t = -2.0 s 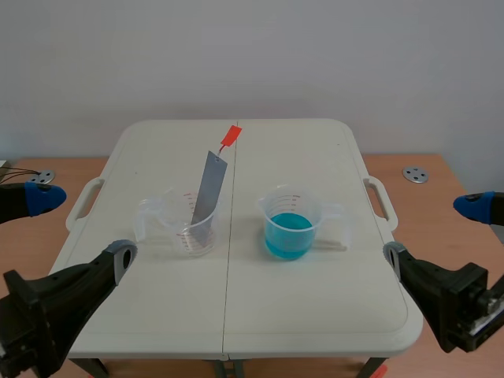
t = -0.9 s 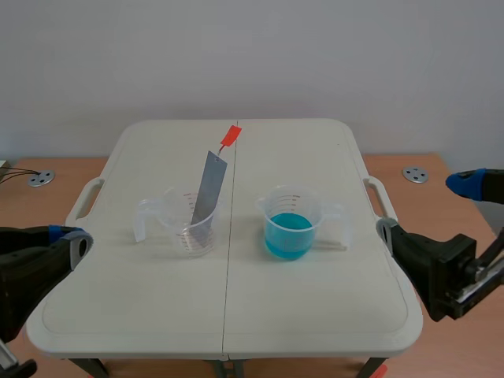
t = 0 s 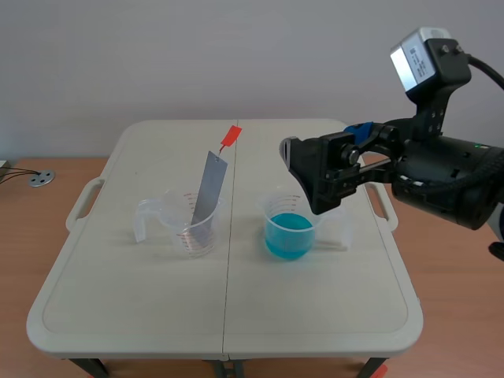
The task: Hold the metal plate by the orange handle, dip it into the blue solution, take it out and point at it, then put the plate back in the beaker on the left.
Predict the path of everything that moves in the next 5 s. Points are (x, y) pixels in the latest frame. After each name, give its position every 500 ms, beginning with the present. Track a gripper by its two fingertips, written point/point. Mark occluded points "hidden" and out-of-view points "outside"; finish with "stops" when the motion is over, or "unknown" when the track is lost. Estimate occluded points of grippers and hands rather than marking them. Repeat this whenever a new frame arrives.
metal plate with orange handle: (209, 191) (209, 191) (209, 191) (209, 191) (209, 191) (205, 191) (201, 191) (193, 174) (185, 156) (173, 141) (202, 122)
robot's right gripper: (291, 147)/(348, 136) (259, 120)/(310, 125) (227, 113)/(272, 129) (189, 117)/(236, 136) (192, 121)/(224, 136) (202, 128)/(211, 133) (202, 130)/(203, 131) (182, 137)/(182, 137) (167, 108)/(168, 108) (147, 78)/(148, 77) (124, 19)/(125, 19)

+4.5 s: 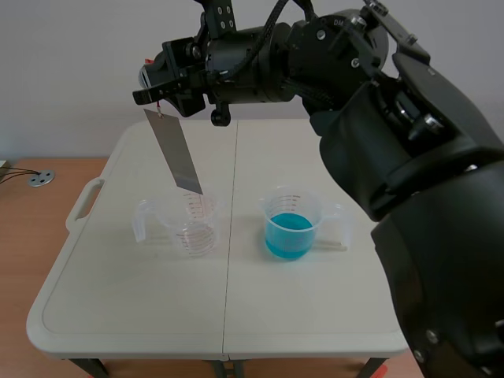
metal plate with orange handle: (172, 141) (204, 121) (237, 101) (271, 89) (308, 99) (306, 109) (295, 114) stops
robot's left gripper: outside outside outside (59, 248)/(59, 248) (144, 195)/(144, 195) (186, 173)/(186, 173) (217, 183)/(217, 183) (224, 186)/(224, 186) (224, 186)/(224, 186) (149, 171)/(149, 171) (33, 269)/(33, 269)
robot's right gripper: (146, 76)/(147, 76) (123, 16)/(124, 16) outside outside outside (309, 20)/(309, 21) stops

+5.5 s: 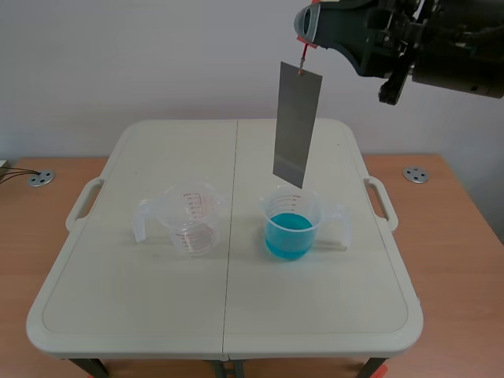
metal plate with orange handle: (298, 113) (303, 128) (304, 158) (300, 186) (299, 198) (298, 201) (298, 201) (298, 201) (298, 201) (297, 199) (296, 184)
robot's right gripper: (306, 22)/(307, 22) (312, 47)/(313, 47) (311, 90)/(312, 91) (306, 126)/(306, 126) (304, 146)/(304, 146) (304, 151)/(304, 151) (304, 151)/(304, 151) (304, 151)/(304, 151) (304, 151)/(304, 151) (301, 153)/(302, 153) (303, 123)/(303, 123)

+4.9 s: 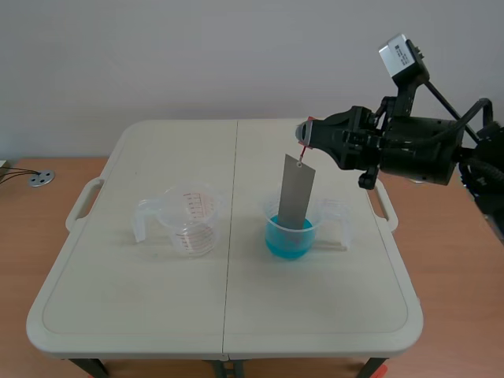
metal plate with orange handle: (296, 190) (296, 160) (297, 138) (300, 128) (303, 123) (304, 122) (305, 121) (305, 121) (299, 107) (289, 82) (255, 56)
robot's left gripper: outside outside (48, 287)/(48, 287) (135, 182)/(135, 182) (206, 165)/(206, 165) (230, 172)/(230, 172) (241, 183)/(241, 183) (241, 183)/(241, 183) (161, 166)/(161, 166) (46, 247)/(46, 247) outside
robot's right gripper: (303, 131)/(304, 131) (303, 91)/(304, 91) (309, 54)/(309, 54) (308, 39)/(308, 39) (315, 34)/(316, 34) (315, 34)/(316, 34) (315, 34)/(316, 34) (315, 34)/(316, 34) (315, 34)/(316, 34) outside outside

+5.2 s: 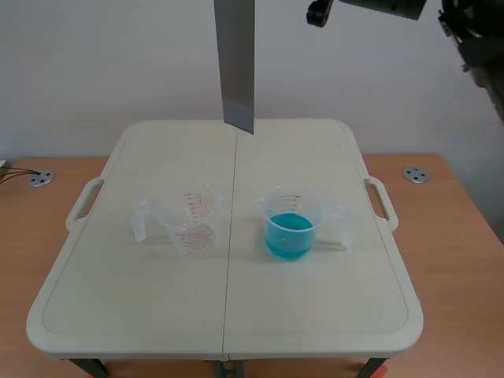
metal plate with orange handle: (235, 45) (197, 81) (176, 113) (167, 124) (170, 136) (176, 158) (177, 181) (180, 194) (180, 197) (186, 194) (193, 192)
robot's right gripper: outside outside (159, 28)/(160, 29) (147, 47)/(148, 47) (154, 61)/(155, 61) (161, 96)/(162, 96) (162, 119)/(163, 119) (157, 153)/(158, 153) (158, 152)/(161, 151) (180, 134)/(211, 132) (209, 103)/(244, 106)

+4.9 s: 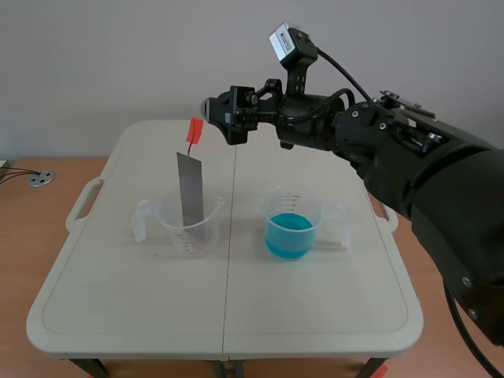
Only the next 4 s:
robot's left gripper: outside outside outside (7, 185)/(81, 240) (85, 169)/(153, 227) (96, 180)/(163, 239) stops
robot's right gripper: (207, 105)/(240, 107) (204, 111)/(248, 112) (266, 115)/(311, 104) (295, 176)/(341, 152) (314, 238)/(360, 207) (325, 254)/(373, 222) (329, 249)/(376, 218) (329, 249)/(376, 218) (330, 262)/(378, 224)

